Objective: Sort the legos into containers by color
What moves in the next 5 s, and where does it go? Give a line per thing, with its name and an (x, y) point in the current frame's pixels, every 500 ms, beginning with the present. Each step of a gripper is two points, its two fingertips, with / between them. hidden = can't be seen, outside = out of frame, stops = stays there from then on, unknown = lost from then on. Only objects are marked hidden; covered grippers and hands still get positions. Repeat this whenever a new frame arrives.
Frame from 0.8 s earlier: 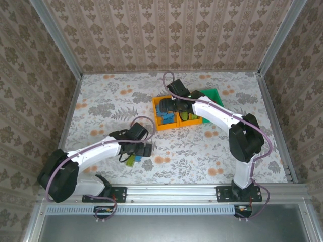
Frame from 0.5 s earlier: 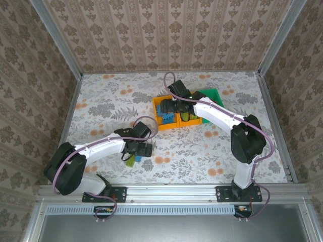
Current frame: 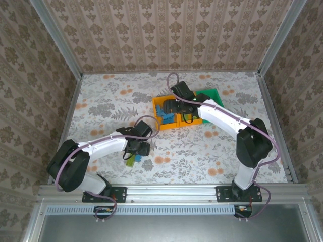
robot's left gripper: (134, 149)/(145, 151) (145, 123)/(156, 125) (158, 107)/(168, 108) (156, 106)/(171, 106) (145, 106)/(161, 105) (134, 112)/(149, 109) (131, 114)/(147, 111) (128, 117)/(144, 113) (121, 129)/(137, 126) (121, 147)/(139, 145) (124, 154)/(142, 154)
robot's right gripper: (167, 107)/(183, 107) (178, 121)/(194, 120) (179, 149)/(194, 144) (165, 165)/(177, 153) (144, 168)/(152, 153) (138, 168)/(143, 153) (138, 162)/(140, 154) (145, 159)/(147, 154) (160, 120)/(164, 117) (165, 113)/(170, 112) (162, 114)/(174, 112)

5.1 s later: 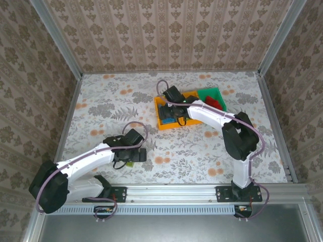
lime green lego brick: (131, 160) (131, 160) (140, 150) (149, 139) (161, 127) (183, 110) (191, 105) stops
robot's left gripper: (123, 157)/(141, 156) (122, 161)/(138, 160) (129, 160)/(136, 159) (138, 153)/(144, 152) (161, 123)/(167, 124) (185, 105)/(191, 105) (180, 105)/(195, 104) (148, 103)/(165, 108) (103, 115)/(122, 115) (96, 118)/(114, 118) (95, 117)/(113, 116)
robot's right gripper: (163, 114)/(175, 112) (171, 107)/(186, 106) (198, 110)/(214, 113) (212, 121)/(229, 125) (217, 125)/(234, 131) (218, 127)/(235, 133) (219, 126)/(236, 131) (222, 115)/(240, 118) (219, 113)/(236, 114) stops

